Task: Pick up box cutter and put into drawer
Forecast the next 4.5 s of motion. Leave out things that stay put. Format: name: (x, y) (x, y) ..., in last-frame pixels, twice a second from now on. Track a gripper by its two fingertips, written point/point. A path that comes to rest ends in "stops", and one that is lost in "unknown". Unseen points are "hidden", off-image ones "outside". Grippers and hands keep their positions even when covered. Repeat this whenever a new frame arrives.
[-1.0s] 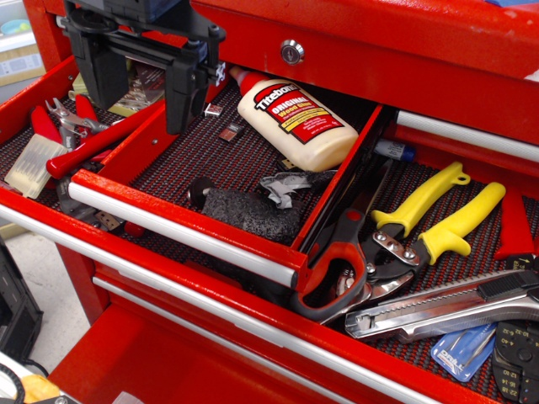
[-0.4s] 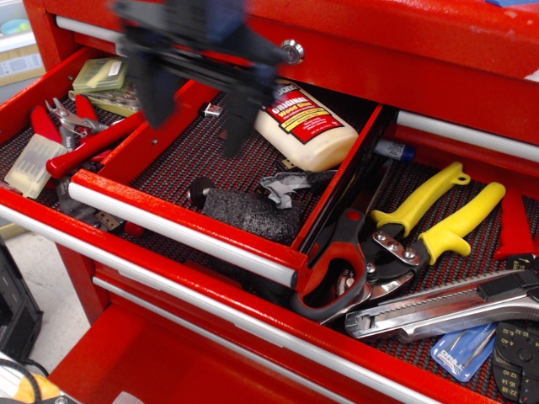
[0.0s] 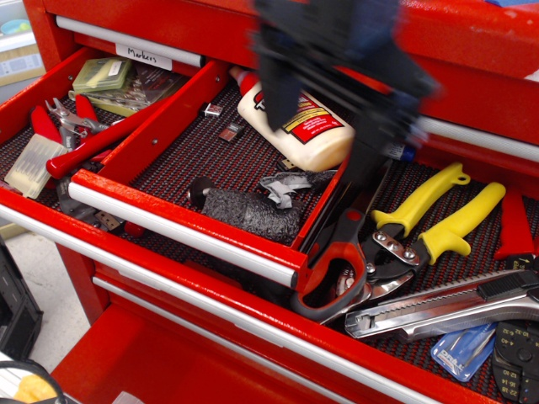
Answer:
silver box cutter: (470, 303) (470, 303) (470, 303) (470, 304) (468, 302) (481, 308) (488, 269) (405, 152) (312, 67) (259, 132)
black robot gripper: (278, 128)/(354, 185) (415, 208)/(486, 273) (460, 252)/(523, 310) (453, 282)/(505, 337) (451, 284)/(494, 337) (462, 290)/(503, 337) (471, 246)/(504, 296) (399, 135)/(423, 179) (310, 57)/(332, 93) (271, 96)/(307, 135)

